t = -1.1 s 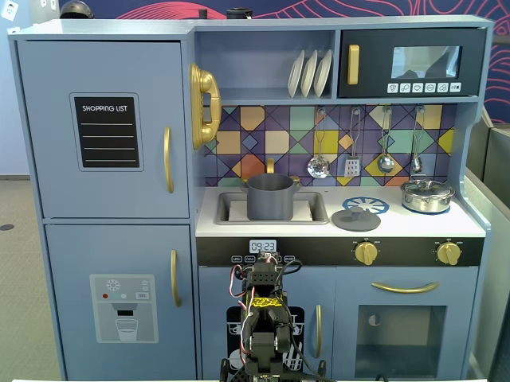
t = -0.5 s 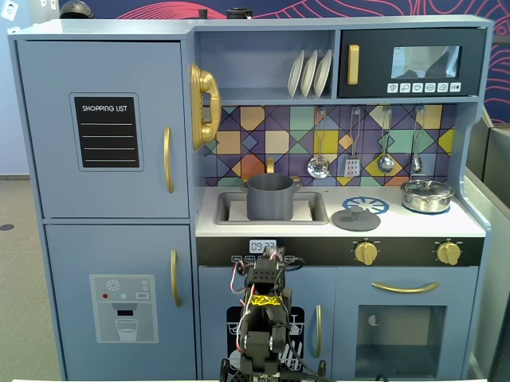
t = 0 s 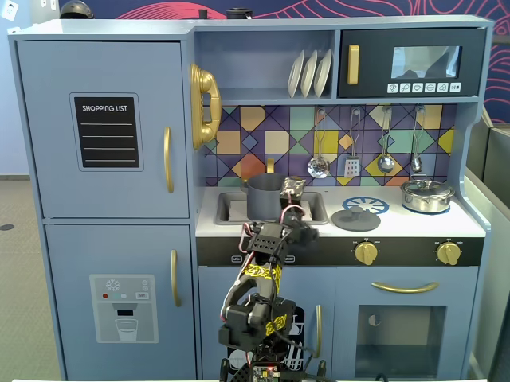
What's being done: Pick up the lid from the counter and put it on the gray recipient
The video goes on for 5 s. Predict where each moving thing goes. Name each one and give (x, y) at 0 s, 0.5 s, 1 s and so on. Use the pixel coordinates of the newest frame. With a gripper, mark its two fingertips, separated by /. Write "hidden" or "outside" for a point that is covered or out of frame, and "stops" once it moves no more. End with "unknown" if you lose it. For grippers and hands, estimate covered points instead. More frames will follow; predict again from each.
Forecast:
gray round lid: (356, 220) (356, 220) (356, 220) (356, 220) (356, 220) (356, 220) (358, 220) (339, 203) (306, 176) (280, 177) (274, 179)
black robot gripper: (292, 216)/(302, 218) (317, 215)/(340, 218) (336, 216)/(359, 219) (344, 212)/(367, 214) (348, 211)/(370, 214) (350, 211)/(372, 215) (352, 212)/(366, 214) (333, 195)/(342, 197) (298, 168)/(308, 169) (274, 169)/(284, 169) (268, 171)/(279, 171)

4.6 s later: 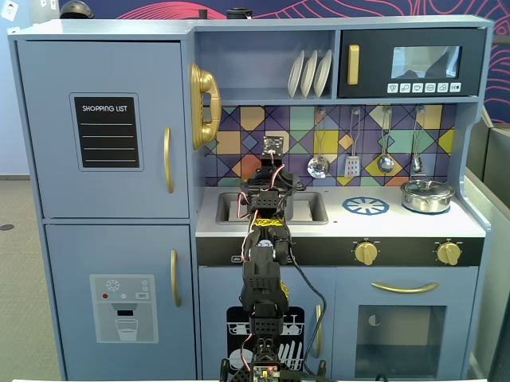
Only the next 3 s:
black robot gripper: (270, 170)/(280, 170) (268, 171)/(279, 171) (265, 171)/(279, 171) (263, 175)/(277, 175) (263, 213)/(274, 213) (266, 261)/(272, 261) (267, 269)/(272, 269)

